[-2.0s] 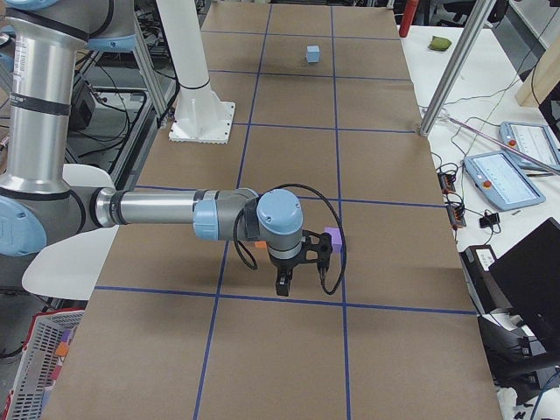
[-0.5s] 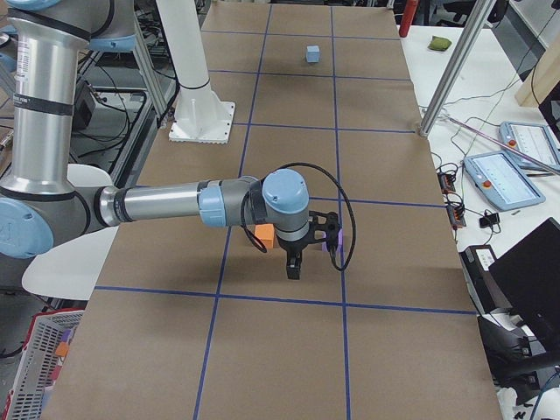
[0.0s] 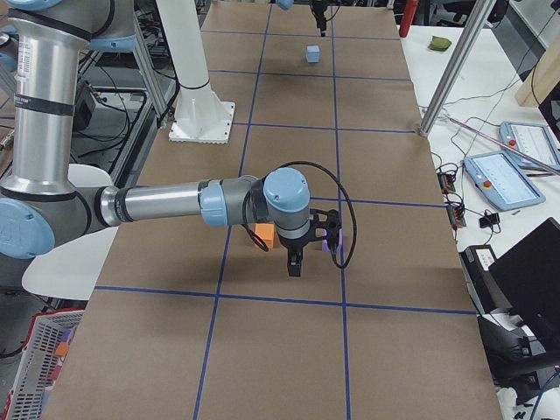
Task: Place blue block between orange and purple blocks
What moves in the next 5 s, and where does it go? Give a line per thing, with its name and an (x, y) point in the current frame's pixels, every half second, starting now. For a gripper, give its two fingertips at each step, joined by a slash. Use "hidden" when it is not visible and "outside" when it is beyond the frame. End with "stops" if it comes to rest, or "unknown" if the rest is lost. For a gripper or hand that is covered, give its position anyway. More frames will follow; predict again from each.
light blue block: (312, 54) (312, 54) (312, 54) (312, 54) (313, 58) (314, 65) (315, 73) (314, 85) (312, 100) (309, 116) (308, 123)
robot's left gripper: (319, 29)/(323, 38) (314, 45)/(317, 54) (313, 46)/(315, 55) (312, 49)/(314, 58) (308, 53)/(310, 58) (312, 47)/(313, 52) (317, 61)/(317, 66) (312, 89)/(311, 95) (310, 112)/(310, 119) (308, 116)/(308, 126) (312, 107)/(312, 118)
robot's right gripper: (299, 239)/(298, 270) (301, 237)/(299, 268) (300, 237)/(299, 268) (300, 237)/(299, 268) (301, 236)/(300, 267) (303, 231)/(303, 261) (313, 218)/(314, 247) (342, 163)/(342, 190) (346, 114)/(345, 139) (340, 90)/(336, 114) (336, 76)/(333, 99)

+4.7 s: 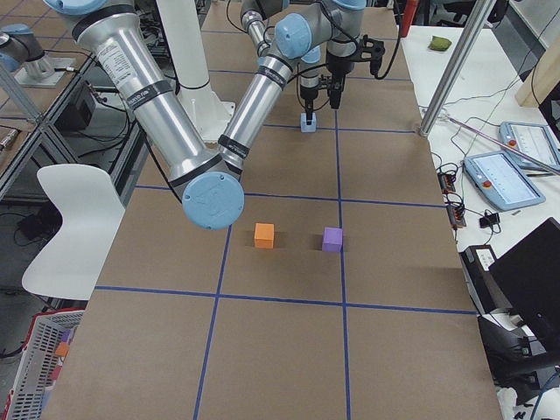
light blue block: (308, 123) (308, 123) (308, 123) (308, 123) (308, 123) (308, 123) (308, 123) (308, 124) (309, 116) (311, 108) (320, 127)
robot's left gripper: (309, 113)/(308, 125) (321, 94)/(323, 104) (341, 64)/(342, 73) (345, 35)/(344, 45) (347, 19)/(345, 29) (348, 18)/(345, 27) (348, 17)/(345, 27) (348, 17)/(345, 27) (348, 17)/(345, 27) (347, 13)/(344, 23) outside/(339, 1)
robot's right gripper: (338, 84)/(335, 108) (333, 70)/(330, 92) (322, 62)/(319, 79) (314, 78)/(313, 92) (309, 102)/(310, 115) (309, 113)/(310, 126) (308, 119)/(309, 132) (308, 119)/(309, 132) (309, 120)/(310, 128) (309, 102)/(309, 110) (310, 103)/(311, 111)

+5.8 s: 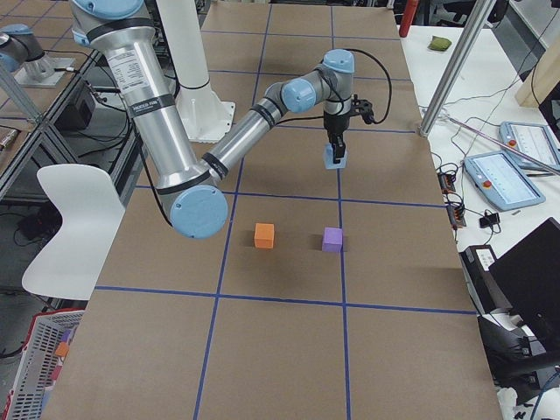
light blue block: (335, 157) (331, 200) (315, 219) (306, 227) (302, 229) (299, 232) stops
robot's right gripper: (333, 153)/(336, 163) (331, 196)/(334, 208) (314, 218)/(314, 231) (303, 220)/(303, 234) (301, 224)/(301, 237) (298, 227)/(298, 240) (298, 228)/(298, 240) (299, 229)/(299, 241) (299, 222)/(299, 243) (309, 204)/(310, 227) (318, 218)/(324, 244)

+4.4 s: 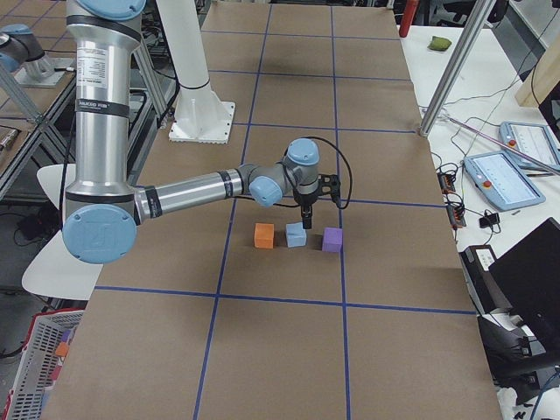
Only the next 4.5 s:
robot's right gripper: (307, 206)/(308, 228) (318, 215)/(323, 241) (308, 234)/(316, 262) (300, 255)/(305, 286) (298, 262)/(301, 293) stops

